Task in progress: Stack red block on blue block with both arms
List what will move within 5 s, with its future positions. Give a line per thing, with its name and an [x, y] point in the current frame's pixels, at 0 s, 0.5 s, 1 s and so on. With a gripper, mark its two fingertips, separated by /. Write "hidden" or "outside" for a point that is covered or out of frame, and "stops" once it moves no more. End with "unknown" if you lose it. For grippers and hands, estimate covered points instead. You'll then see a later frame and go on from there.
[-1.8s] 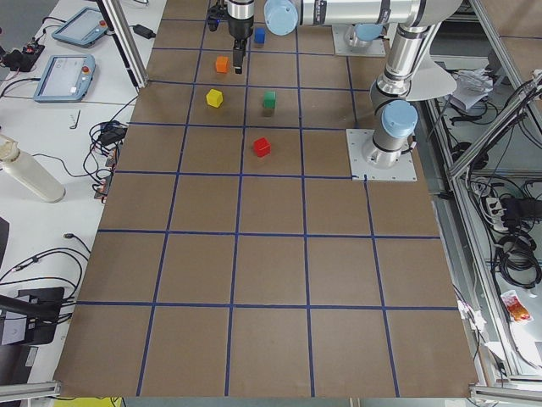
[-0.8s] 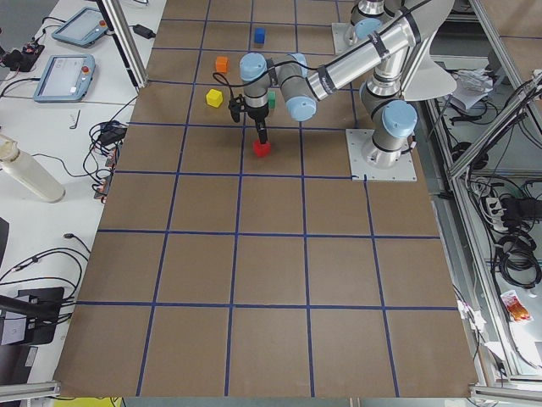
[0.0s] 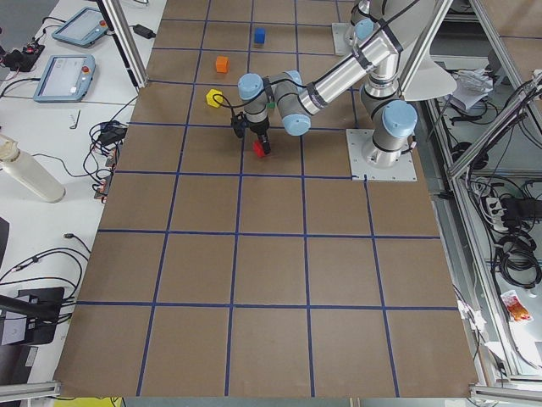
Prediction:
red block: [261, 148] [250, 127] [240, 105] [247, 87] [253, 73] [255, 75] stops
left gripper: [268, 153]/[263, 145] [254, 131]/[251, 123] [243, 109]/[242, 102] [250, 91]/[249, 84] [254, 75]/[253, 69] [251, 72]/[250, 65] [248, 69]/[247, 61] [250, 72]/[249, 63] [254, 76]/[253, 68] [258, 81]/[257, 72] [258, 82]/[256, 74]

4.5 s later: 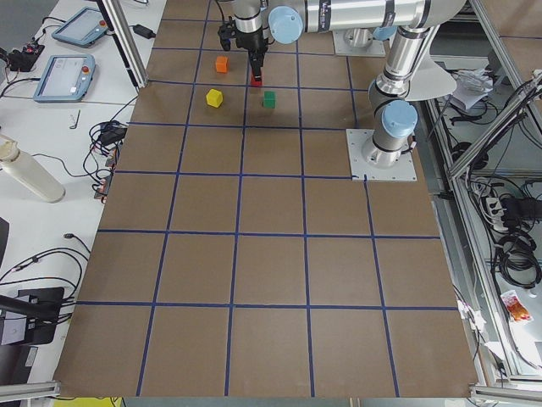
red block: [257, 78] [256, 77] [256, 76] hidden hidden hidden [260, 26] stops
right gripper: [256, 71]/[256, 64] [256, 76]/[256, 68] [256, 78]/[256, 71] [255, 55]/[255, 49] [256, 46]/[256, 40] [258, 37]/[258, 32] [259, 29]/[259, 23] stops

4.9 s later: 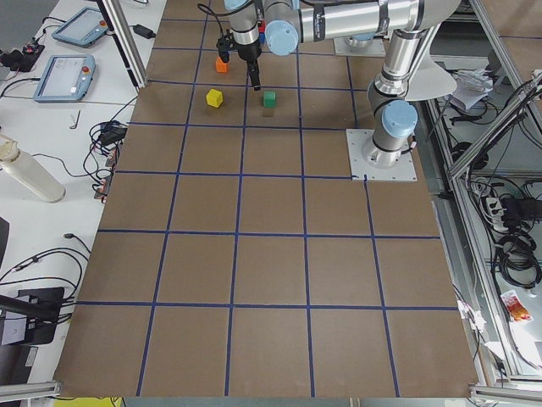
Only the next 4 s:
left gripper: [257, 90]/[255, 81] [257, 90]/[255, 81] [257, 90]/[255, 81] [257, 87]/[256, 79] [257, 87]/[256, 79] [257, 88]/[256, 80] [257, 86]/[256, 78] [255, 76]/[255, 67] [254, 70]/[254, 61]
right gripper: [259, 30]/[259, 24] [259, 27]/[259, 21] [258, 24]/[258, 17] [257, 14]/[257, 8] outside outside outside outside outside

